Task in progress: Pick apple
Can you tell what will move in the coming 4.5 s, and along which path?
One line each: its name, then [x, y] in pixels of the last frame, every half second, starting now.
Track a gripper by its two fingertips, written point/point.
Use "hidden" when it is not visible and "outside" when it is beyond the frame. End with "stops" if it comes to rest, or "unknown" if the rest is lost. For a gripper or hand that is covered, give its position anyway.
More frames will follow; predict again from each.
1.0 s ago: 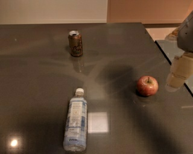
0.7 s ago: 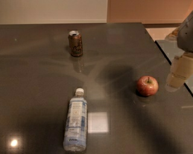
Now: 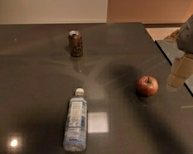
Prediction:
red apple: [147, 86] [147, 86] [147, 86] [147, 86] [147, 86] [147, 86] [146, 86] [146, 83] [149, 73] [150, 60]
robot gripper: [164, 40]/[170, 90] [160, 47]/[168, 93] [156, 54]/[165, 96] [152, 59]/[163, 102] [149, 65]/[160, 103] [147, 72]/[154, 100] [145, 76]/[150, 95] [145, 72]/[150, 91] [147, 63]/[152, 82] [150, 48]/[153, 69]

